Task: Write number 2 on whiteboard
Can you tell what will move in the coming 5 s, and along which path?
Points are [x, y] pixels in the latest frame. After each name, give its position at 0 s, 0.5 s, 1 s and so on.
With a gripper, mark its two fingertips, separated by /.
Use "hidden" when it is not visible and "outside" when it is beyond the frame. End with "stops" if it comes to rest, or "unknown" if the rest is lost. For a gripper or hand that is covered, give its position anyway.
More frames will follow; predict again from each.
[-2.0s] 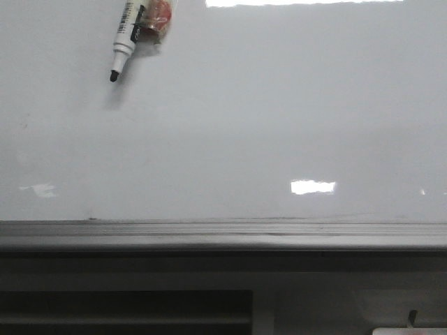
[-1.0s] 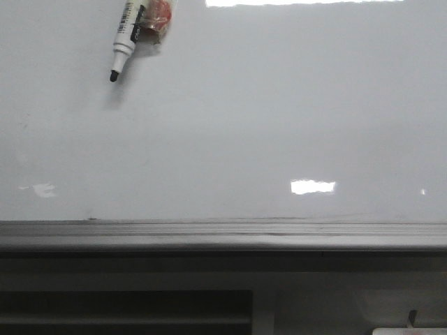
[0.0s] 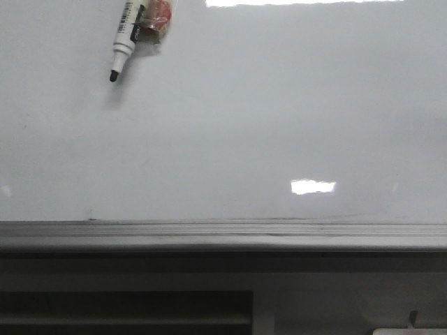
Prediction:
white marker with taped red magnet: [138, 28] [138, 28] [138, 28] [138, 28] [142, 31] [218, 76] [244, 80] [251, 70] [256, 61] [256, 61] hidden
left gripper: outside outside outside [158, 7]/[112, 15] [154, 27]/[132, 30] [197, 118]/[181, 109] [222, 128]/[204, 119] [237, 112]/[218, 105] [244, 98]/[226, 91] [260, 52]/[230, 59] outside
right gripper: outside outside outside outside outside outside [358, 21]/[342, 0] [310, 40]/[293, 0] [318, 29]/[281, 11] [316, 29]/[279, 14] outside

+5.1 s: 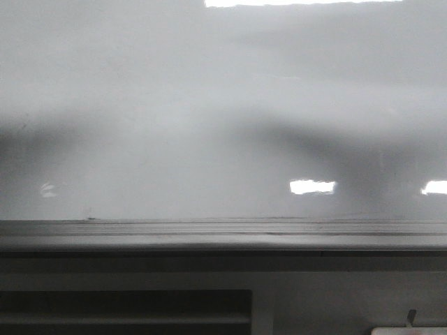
white marker with taped red magnet: hidden [300, 4] hidden [353, 49] [365, 66] [387, 83] [349, 48] [278, 23] [262, 24] [265, 30] [255, 24]
left gripper: outside outside outside outside outside outside outside outside outside [284, 46]/[256, 40] [275, 32]/[248, 27]
right gripper: outside outside outside [395, 33]/[372, 20] [407, 51]/[384, 36] [431, 68]/[415, 51] outside outside outside outside outside

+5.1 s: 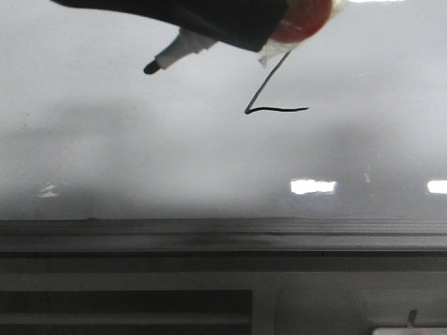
white marker with taped red magnet: [253, 22] [22, 1] [57, 8] [87, 11] [92, 16] stops
left gripper: [272, 28]/[246, 24] outside [98, 2]/[75, 4] [110, 5]/[88, 9] [126, 3]/[76, 11] outside outside outside outside outside outside

